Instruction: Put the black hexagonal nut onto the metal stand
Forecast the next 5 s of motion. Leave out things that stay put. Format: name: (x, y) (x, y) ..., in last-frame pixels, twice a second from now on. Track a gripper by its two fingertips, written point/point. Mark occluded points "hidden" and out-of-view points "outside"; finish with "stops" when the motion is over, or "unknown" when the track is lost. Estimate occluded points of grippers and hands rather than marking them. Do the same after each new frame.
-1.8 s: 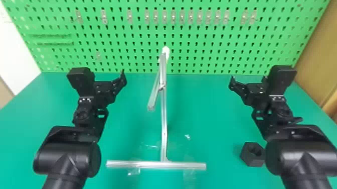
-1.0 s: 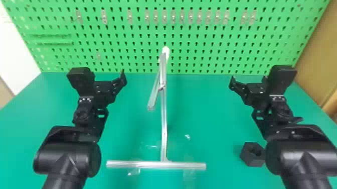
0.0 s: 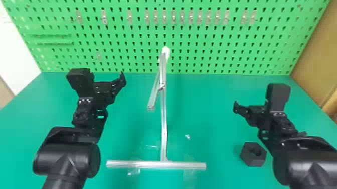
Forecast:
black hexagonal nut: (253, 154) (253, 154) (253, 154) (253, 154) (253, 154) (253, 154) (253, 154) (251, 153) (251, 152) (252, 151) (255, 133)
robot's right gripper: (237, 100)/(265, 101) (243, 119)/(270, 119) (248, 133)/(274, 133) (249, 144)/(274, 144) (252, 146)/(277, 147) (254, 148)/(279, 149) (254, 149)/(279, 150) (251, 148)/(275, 148) (254, 147)/(263, 147) (255, 147)/(263, 147) (258, 129)/(264, 128)

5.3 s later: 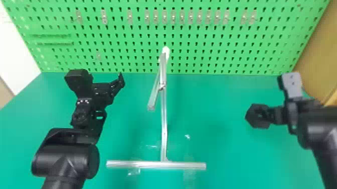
black hexagonal nut: (259, 116) (255, 81) (243, 54) (220, 41) (193, 41) (177, 42) (172, 44) (169, 46) (167, 48) (167, 50) (168, 51)
robot's right gripper: (264, 111)/(271, 110) (261, 72)/(269, 70) (248, 46)/(255, 44) (213, 32)/(219, 29) (190, 32)/(196, 29) (176, 34)/(181, 31) (168, 36)/(173, 33) (166, 39)/(171, 36) (165, 40)/(170, 37) (166, 43)/(171, 40) (167, 43)/(172, 40)

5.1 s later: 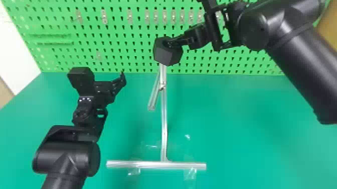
black hexagonal nut: (168, 51) (164, 78) stops
robot's left gripper: (96, 72)/(123, 72) (95, 72)/(122, 72) (95, 72)/(123, 72) (95, 72)/(122, 72) (92, 73)/(119, 72) (91, 72)/(118, 71) (90, 74)/(118, 72) (91, 75)/(118, 73) (91, 77)/(118, 76) (92, 80)/(118, 79) (94, 81)/(121, 80)
robot's right gripper: (167, 43)/(172, 40) (165, 45)/(177, 38) (165, 47)/(184, 35) (165, 47)/(184, 36) (180, 39)/(200, 35) (208, 52)/(228, 53) (221, 67)/(246, 69) (227, 71)/(256, 71) (229, 75)/(260, 75) (228, 78)/(257, 78) (224, 82)/(252, 82)

